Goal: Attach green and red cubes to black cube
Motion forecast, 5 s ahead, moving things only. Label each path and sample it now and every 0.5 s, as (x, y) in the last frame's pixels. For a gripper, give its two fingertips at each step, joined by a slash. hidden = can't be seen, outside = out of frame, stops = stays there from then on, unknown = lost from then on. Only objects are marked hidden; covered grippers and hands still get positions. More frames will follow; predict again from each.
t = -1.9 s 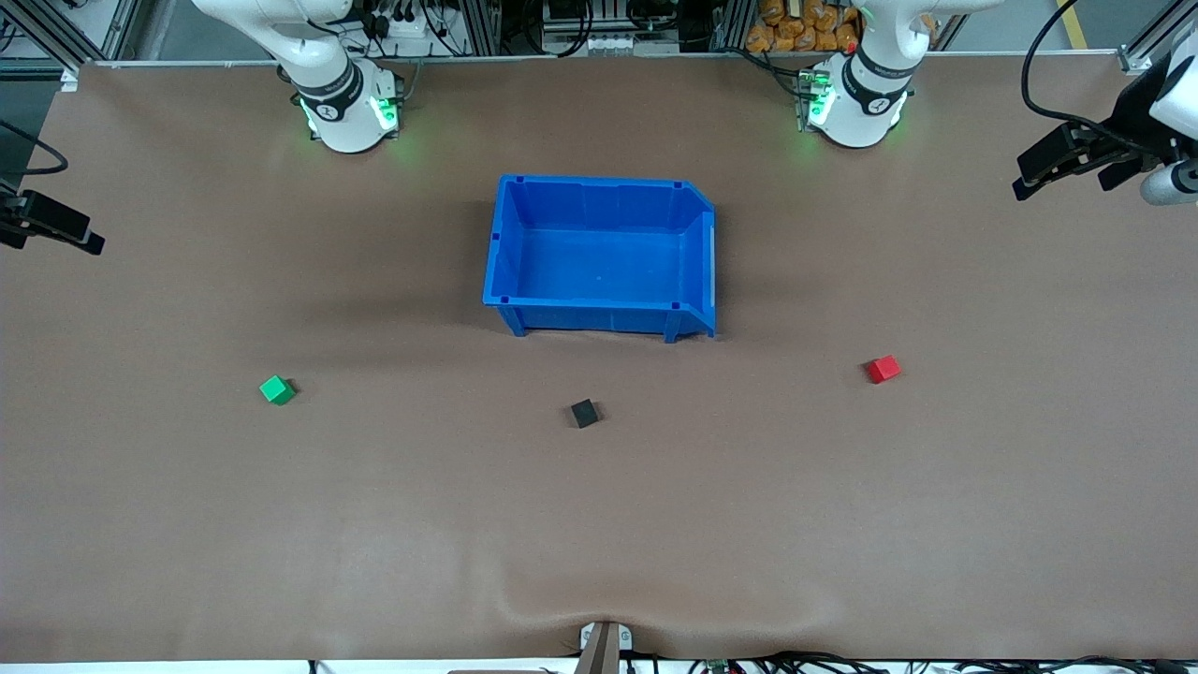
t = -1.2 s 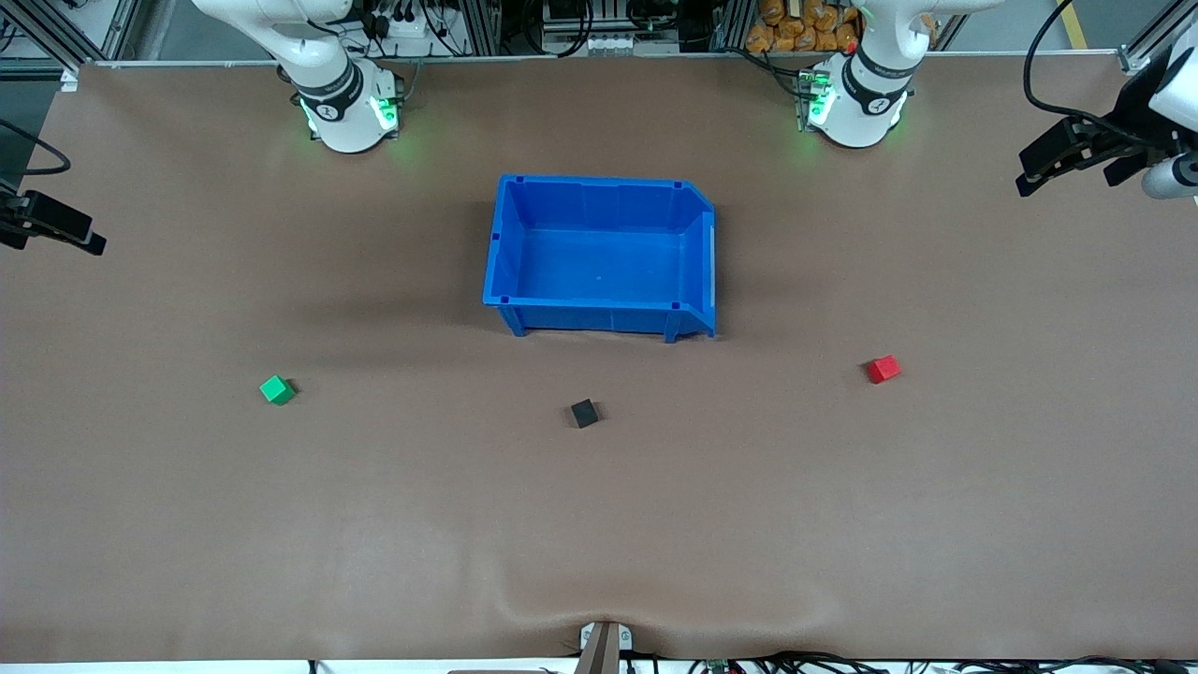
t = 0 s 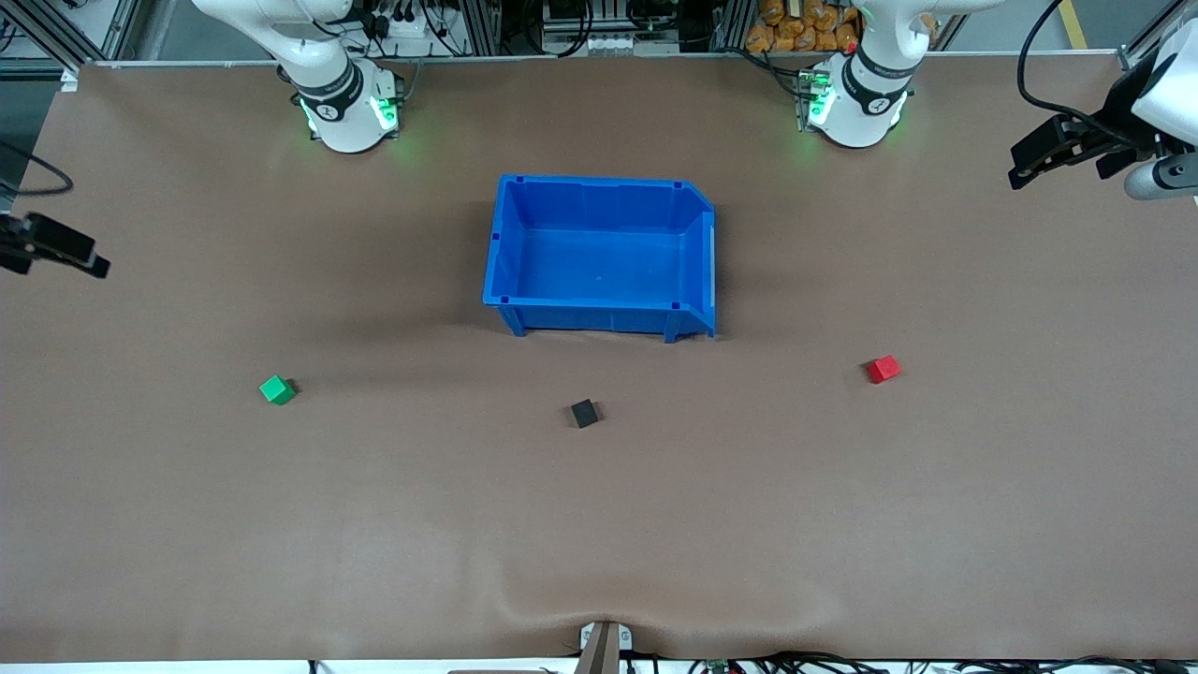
green cube: (277, 389) (277, 389) (277, 389) (277, 389) (277, 389) (277, 389) (278, 389) (281, 392) (281, 411) (307, 437) (351, 447)
robot's left gripper: (1021, 187)/(1105, 176) (1017, 187)/(1100, 176) (1020, 199)/(1101, 188) (991, 242)/(1067, 233) (946, 317)/(1012, 310) (919, 367)/(979, 359) (891, 401)/(940, 383) (872, 417)/(914, 397) (883, 397)/(922, 373) (883, 391)/(916, 371) (882, 388)/(910, 370)
robot's right gripper: (34, 269)/(106, 273) (114, 354)/(175, 359) (177, 388)/(231, 383) (213, 395)/(261, 372) (245, 405)/(285, 370) (260, 401)/(298, 367) (260, 399)/(296, 367) (271, 391)/(287, 377) (256, 417)/(272, 400) (250, 448)/(262, 427) (341, 465)/(349, 442)

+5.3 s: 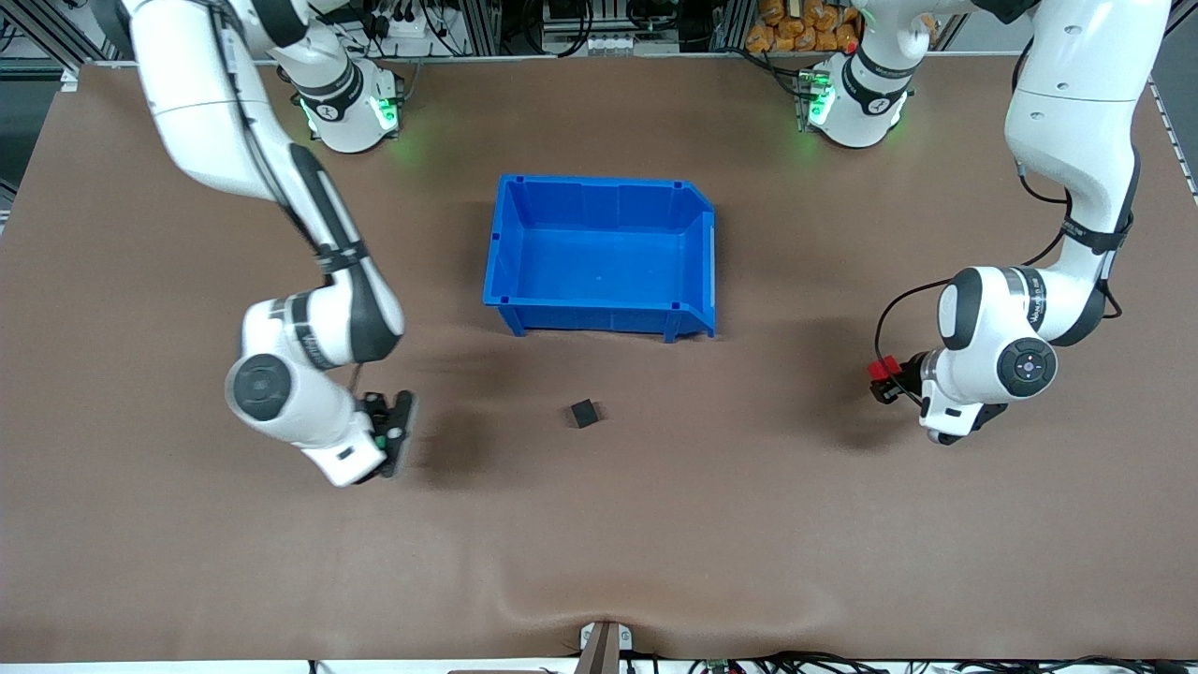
green cube: (386, 442) hidden hidden hidden hidden hidden hidden hidden (567, 406) stops
red cube: (882, 369) (882, 369) (883, 372) (872, 392) (831, 399) (785, 404) (746, 408) (720, 414) (689, 415) (652, 414) (631, 411)
robot's left gripper: (881, 387)/(908, 370) (884, 383)/(902, 372) (885, 386)/(902, 375) (879, 408)/(893, 395) (831, 417)/(841, 399) (781, 416)/(788, 396) (756, 423)/(760, 402) (726, 425)/(729, 404) (699, 428)/(702, 406) (661, 425)/(664, 404) (635, 419)/(637, 399)
robot's right gripper: (387, 460)/(392, 437) (477, 428)/(481, 407) (514, 430)/(517, 408) (540, 428)/(542, 407) (549, 428)/(550, 407) (561, 422)/(561, 401) (558, 435)/(560, 390) (512, 459)/(521, 409) (409, 491)/(433, 440) (255, 491)/(295, 442) (191, 452)/(240, 408)

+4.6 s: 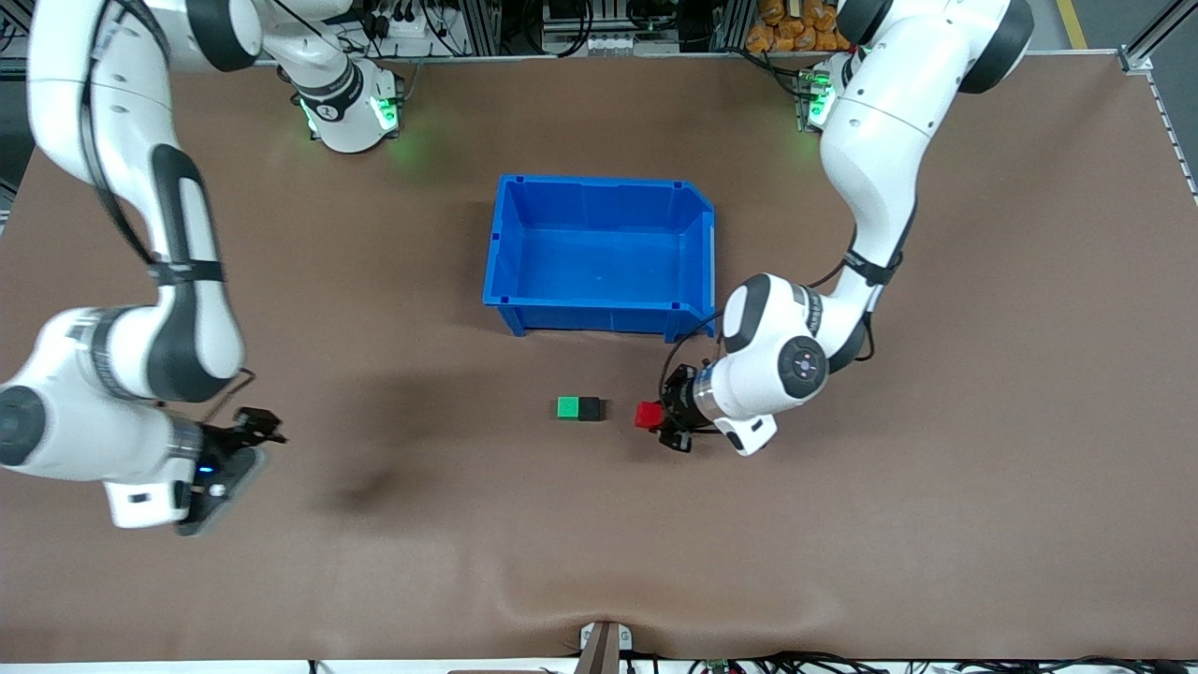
red cube: (648, 414) (629, 411) (619, 410) stops
robot's left gripper: (657, 425)/(659, 403) (634, 419)/(636, 398) (623, 416)/(625, 396) (618, 416)/(620, 396) (620, 427)/(623, 391) (638, 439)/(649, 389) (713, 428)/(744, 379) (841, 388)/(889, 348) (905, 304)/(964, 278) (985, 249)/(1055, 234) (991, 228)/(1064, 216)
robot's right gripper: (242, 489)/(283, 441) (186, 444)/(236, 401) (154, 351)/(220, 323) (71, 272)/(150, 259) (58, 250)/(129, 246) (38, 240)/(107, 247) (19, 248)/(89, 258) (22, 243)/(91, 254) (23, 242)/(92, 253) (24, 249)/(99, 247) (27, 249)/(101, 247)

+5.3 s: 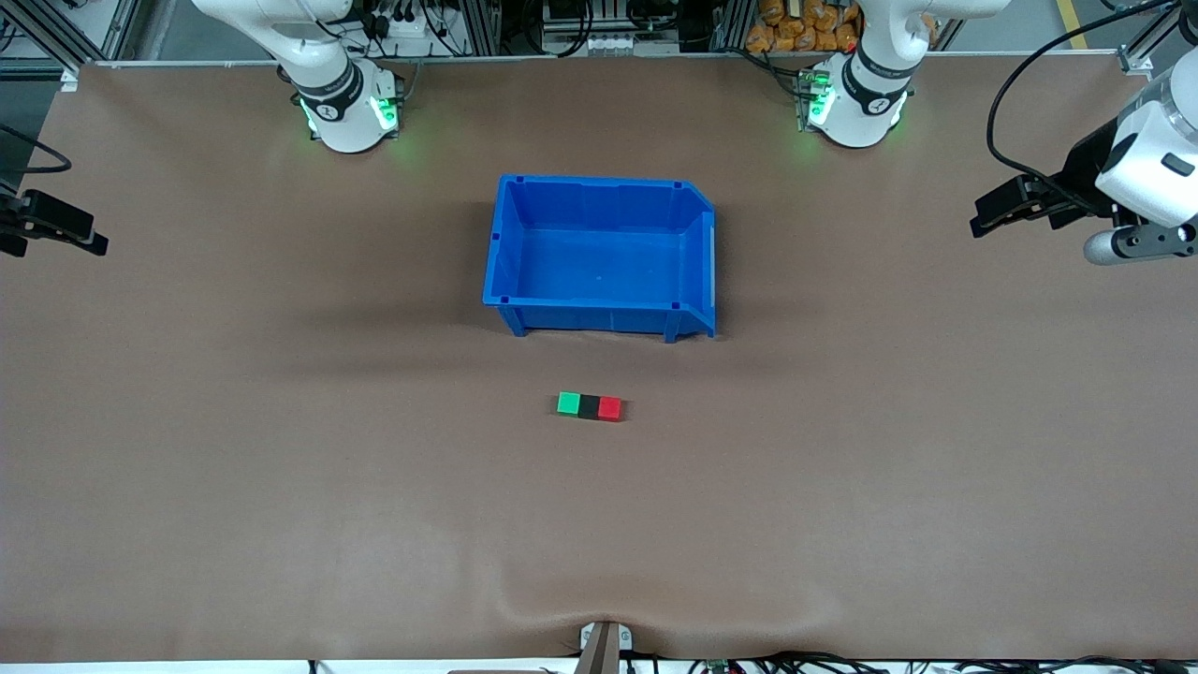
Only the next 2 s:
robot's left gripper: (982, 235)/(1056, 226) (995, 229)/(1070, 221) (975, 207)/(1049, 199) (993, 206)/(1071, 198) (1006, 225)/(1088, 217)

